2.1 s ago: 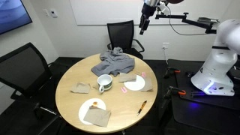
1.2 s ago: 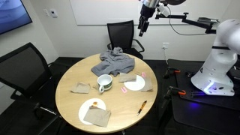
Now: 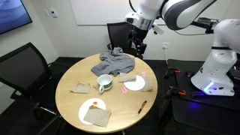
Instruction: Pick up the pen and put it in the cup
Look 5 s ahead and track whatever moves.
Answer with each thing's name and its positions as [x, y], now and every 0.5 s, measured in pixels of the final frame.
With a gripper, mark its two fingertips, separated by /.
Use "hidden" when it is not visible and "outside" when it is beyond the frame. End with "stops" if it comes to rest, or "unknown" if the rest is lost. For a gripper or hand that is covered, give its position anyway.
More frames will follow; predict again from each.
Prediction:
gripper: [129, 47]/[135, 56] [127, 59]/[136, 68] [129, 71]/[141, 78] [131, 80]/[143, 86] [132, 88]/[145, 93] [134, 93]/[147, 98] [135, 97]/[148, 101] [136, 98]/[149, 102] [136, 97]/[148, 101] [136, 98]/[149, 102] [136, 101]/[148, 106]

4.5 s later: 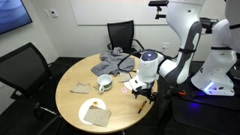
orange and black pen: [142, 108] [142, 108] [142, 108] [142, 108] [142, 108] [142, 108] [141, 108] [136, 107] [129, 102] [124, 95] [120, 87]
gripper: [136, 98]/[149, 102] [136, 101]/[148, 106] [134, 103]/[146, 108] [136, 106]/[146, 110] [136, 107]/[145, 111] [139, 110]/[141, 111] [139, 110]/[140, 111] [133, 108]/[135, 109] [127, 103]/[128, 104] [122, 96]/[124, 98] [114, 86]/[116, 88]

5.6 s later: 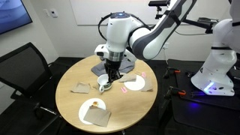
orange and black pen: [114, 80] [113, 74] [113, 68] [109, 67] [107, 67] [106, 68] [106, 68] [105, 70] [104, 71] [103, 74] [103, 76]
gripper: [110, 80]/[111, 82] [109, 74]/[110, 76] [109, 68]/[110, 70] [105, 67]/[105, 69] [105, 63]/[104, 64] [108, 63]/[107, 65] [106, 62]/[105, 63] [106, 63]/[104, 64] [105, 65]/[104, 66] [104, 69]/[103, 70] [104, 71]/[102, 71]

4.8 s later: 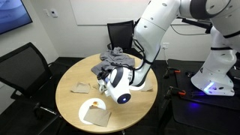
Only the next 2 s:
gripper: [104, 70]/[102, 71] [106, 71]/[102, 72] [108, 70]/[98, 74] [106, 64]/[94, 68] [109, 56]/[96, 58]

